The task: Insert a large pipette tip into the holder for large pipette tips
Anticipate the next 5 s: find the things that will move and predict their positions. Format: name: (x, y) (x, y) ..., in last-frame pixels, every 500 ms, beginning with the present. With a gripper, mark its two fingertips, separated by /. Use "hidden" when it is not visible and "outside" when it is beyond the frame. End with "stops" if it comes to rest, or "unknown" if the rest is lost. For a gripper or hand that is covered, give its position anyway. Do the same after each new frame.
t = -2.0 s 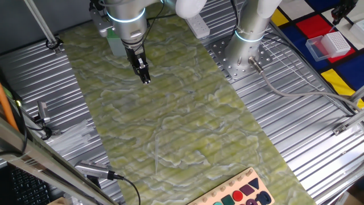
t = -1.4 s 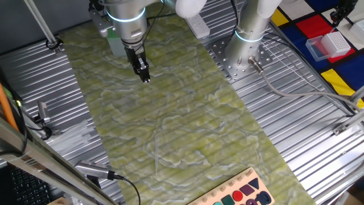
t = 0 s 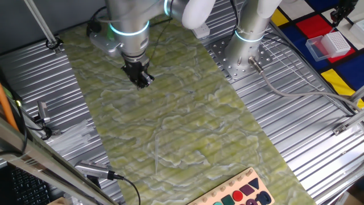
gripper: (141, 88)/(141, 88) (139, 90)/(139, 90) (139, 90)/(139, 90) (139, 90)/(139, 90) (139, 91)/(139, 91) (139, 91)/(139, 91) (139, 91)/(139, 91) (139, 91)/(139, 91) (139, 91)/(139, 91) (145, 101)/(140, 101) (150, 110)/(145, 110)

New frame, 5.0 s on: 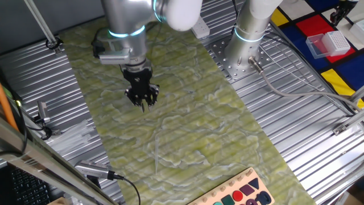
gripper: (150, 111)/(145, 111) (151, 113)/(146, 113) (151, 113)/(146, 113) (152, 112)/(147, 112) (151, 113)/(147, 113) (153, 123)/(144, 123) (155, 130)/(146, 129) (157, 134)/(148, 133) (161, 136)/(151, 135) (162, 137)/(153, 137) (163, 139)/(154, 138)

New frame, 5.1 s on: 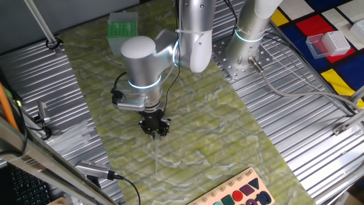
large clear pipette tip: (157, 153) (158, 153) (156, 152) (153, 147) (147, 137) (138, 127) (129, 116) (128, 115) (127, 115) (126, 107) (124, 83)
gripper: (163, 139)/(154, 138) (161, 139)/(157, 139) (161, 139)/(157, 139) (157, 134)/(155, 133) (148, 123)/(145, 122) (133, 105)/(130, 106) (127, 100)/(124, 100) (127, 100)/(124, 100) (127, 99)/(124, 99) (125, 95)/(122, 95) (120, 69)/(117, 69)

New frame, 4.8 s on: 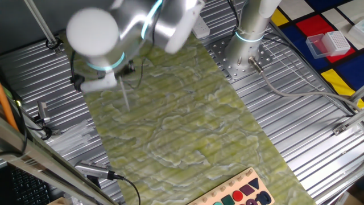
large clear pipette tip: (124, 92) (125, 70) (125, 61) (123, 62) (122, 63) (122, 60) (120, 45) (120, 34) (120, 28) (120, 27) (118, 25)
gripper: (122, 80)/(119, 80) (120, 54)/(118, 55) (120, 46)/(118, 47) (121, 46)/(119, 46) (121, 47)/(118, 47) (121, 46)/(118, 46) (117, 30)/(114, 31) (115, 13)/(112, 14) (114, 9)/(112, 10) stops

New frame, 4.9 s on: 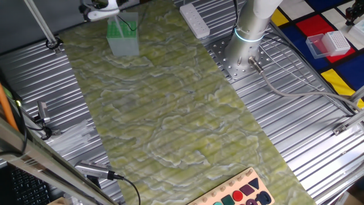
gripper: (113, 8)/(111, 9) (113, 9)/(111, 9) (113, 9)/(111, 9) (112, 2)/(109, 3) outside outside outside outside outside outside outside

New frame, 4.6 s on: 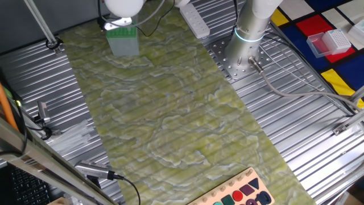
large clear pipette tip: (122, 23) (122, 23) (122, 24) (122, 24) (122, 24) (122, 25) (123, 26) (123, 28) (123, 29) stops

